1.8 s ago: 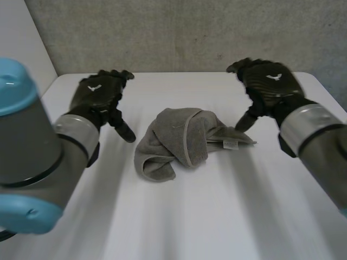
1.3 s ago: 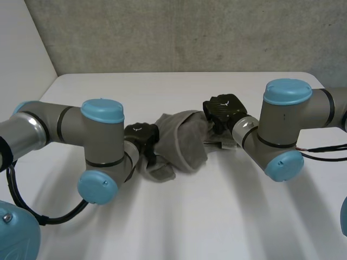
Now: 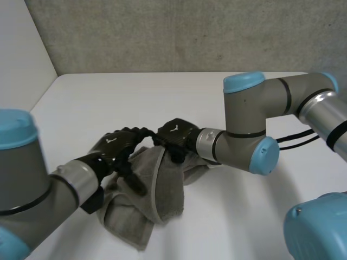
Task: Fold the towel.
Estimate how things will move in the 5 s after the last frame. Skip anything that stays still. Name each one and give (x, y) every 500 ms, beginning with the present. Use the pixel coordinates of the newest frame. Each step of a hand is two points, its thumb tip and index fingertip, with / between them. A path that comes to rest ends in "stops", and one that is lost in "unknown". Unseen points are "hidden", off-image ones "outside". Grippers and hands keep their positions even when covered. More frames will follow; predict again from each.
gray towel: (152, 188) (156, 175) (159, 162) (160, 156) (159, 159) (170, 157) (196, 151) (203, 143) (197, 134) (191, 125) (188, 130)
left hand: (143, 193)/(152, 136) (137, 178)/(145, 134) (130, 162)/(138, 131) (121, 165)/(129, 140) (112, 186)/(118, 154) (115, 190)/(122, 153) (132, 188)/(140, 153) (132, 176)/(140, 145) (120, 156)/(128, 131) (109, 135)/(116, 117) (103, 126)/(110, 110)
right hand: (178, 160)/(157, 144) (186, 158)/(166, 139) (194, 157)/(174, 134) (198, 163)/(180, 137) (195, 164)/(181, 141) (211, 146)/(201, 132) (258, 137)/(249, 123) (269, 131)/(260, 117) (257, 126)/(246, 114) (245, 122)/(232, 111) (244, 119)/(229, 108)

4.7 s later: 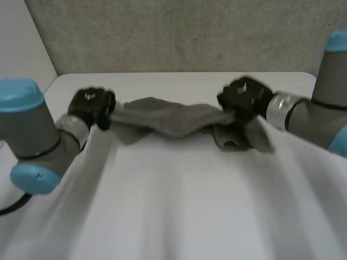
gray towel: (189, 121) (188, 136) (187, 151) (182, 141) (176, 131) (171, 121) (172, 122) (174, 121) (176, 119) (177, 132) (177, 141)
left hand: (105, 127)/(111, 112) (101, 124)/(110, 109) (98, 121)/(108, 106) (94, 131)/(104, 115) (91, 140)/(99, 124) (87, 150)/(94, 133) (87, 151)/(94, 135) (83, 155)/(89, 140) (65, 134)/(74, 115) (67, 127)/(79, 102) (85, 130)/(94, 109)
right hand: (241, 120)/(226, 109) (246, 118)/(230, 108) (252, 116)/(235, 106) (252, 129)/(237, 117) (252, 142)/(240, 129) (253, 154)/(242, 141) (264, 153)/(255, 139) (277, 143)/(267, 128) (293, 122)/(277, 107) (305, 117)/(276, 102) (272, 120)/(251, 101)

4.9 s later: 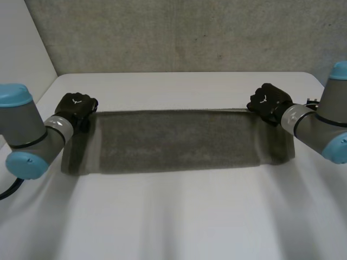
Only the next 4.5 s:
gray towel: (177, 140) (176, 144) (185, 146) (195, 147) (195, 148) (177, 149) (175, 149) (171, 151) (166, 154) (160, 157)
left hand: (85, 129)/(93, 112) (87, 134)/(97, 96) (89, 142)/(99, 98) (90, 151)/(101, 103) (91, 156)/(102, 106) (100, 157)/(112, 108) (107, 157)/(119, 107) (114, 158)/(125, 108) (125, 163)/(135, 113) (137, 167)/(144, 118)
right hand: (273, 123)/(252, 109) (270, 105)/(248, 71) (273, 101)/(255, 69) (277, 100)/(264, 76) (234, 120)/(223, 101) (192, 163)/(173, 141) (208, 156)/(192, 136) (196, 153)/(180, 130) (194, 158)/(176, 125) (191, 163)/(171, 121)

